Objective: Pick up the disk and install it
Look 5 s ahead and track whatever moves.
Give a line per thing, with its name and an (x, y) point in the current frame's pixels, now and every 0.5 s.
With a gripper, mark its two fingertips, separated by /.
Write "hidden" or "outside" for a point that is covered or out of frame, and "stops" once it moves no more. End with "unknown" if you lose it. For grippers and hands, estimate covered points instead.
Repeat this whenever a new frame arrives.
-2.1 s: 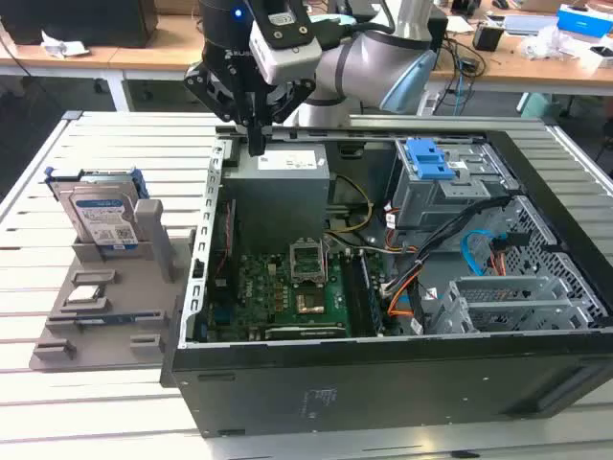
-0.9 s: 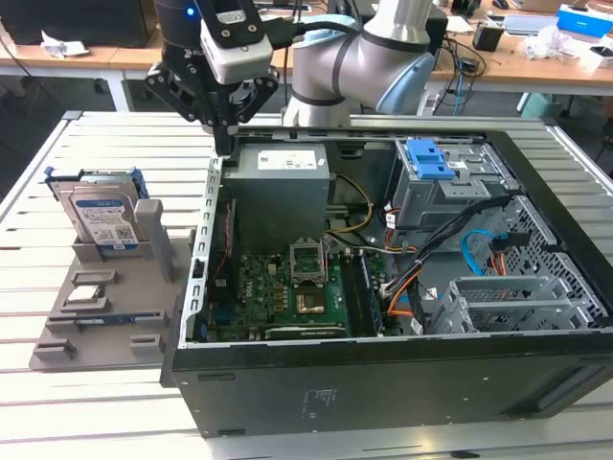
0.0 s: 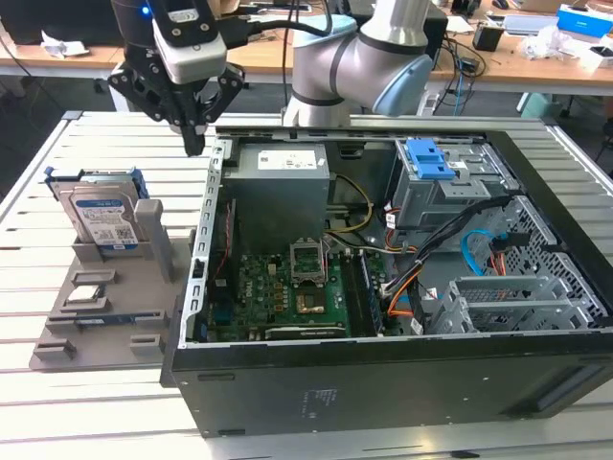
black two-finger gripper: (191, 154)/(198, 154) (182, 154)/(190, 154) (175, 154)/(182, 154) (167, 154)/(174, 154) (160, 154)/(167, 154) (152, 154)/(160, 154) (144, 154)/(151, 154) (134, 154)/(142, 154) (122, 154)/(129, 154) (110, 154)/(118, 154) (101, 154)/(108, 154)

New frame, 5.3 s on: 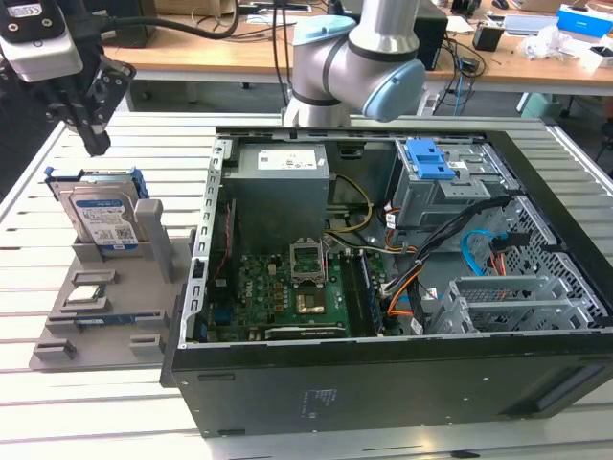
black two-finger gripper: (95, 154)/(102, 154) (85, 154)/(93, 154) (76, 154)/(83, 154) (66, 154)/(74, 154) (57, 154)/(65, 154) (49, 154)/(57, 154) (40, 154)/(49, 154) (32, 154)/(40, 153) stops

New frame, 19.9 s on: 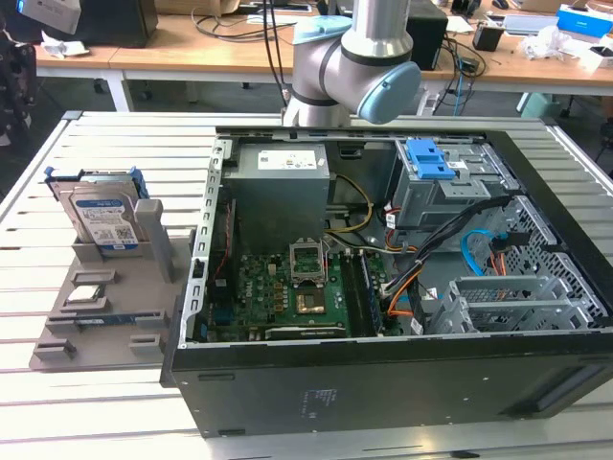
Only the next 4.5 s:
black two-finger gripper: (20, 161)/(35, 149) (16, 163)/(36, 145) (14, 162)/(38, 140) (19, 154)/(43, 134) (24, 149)/(47, 130) (29, 152)/(51, 132) (33, 156)/(54, 135) (39, 162)/(60, 140) (56, 177)/(74, 156) (66, 185)/(83, 164)

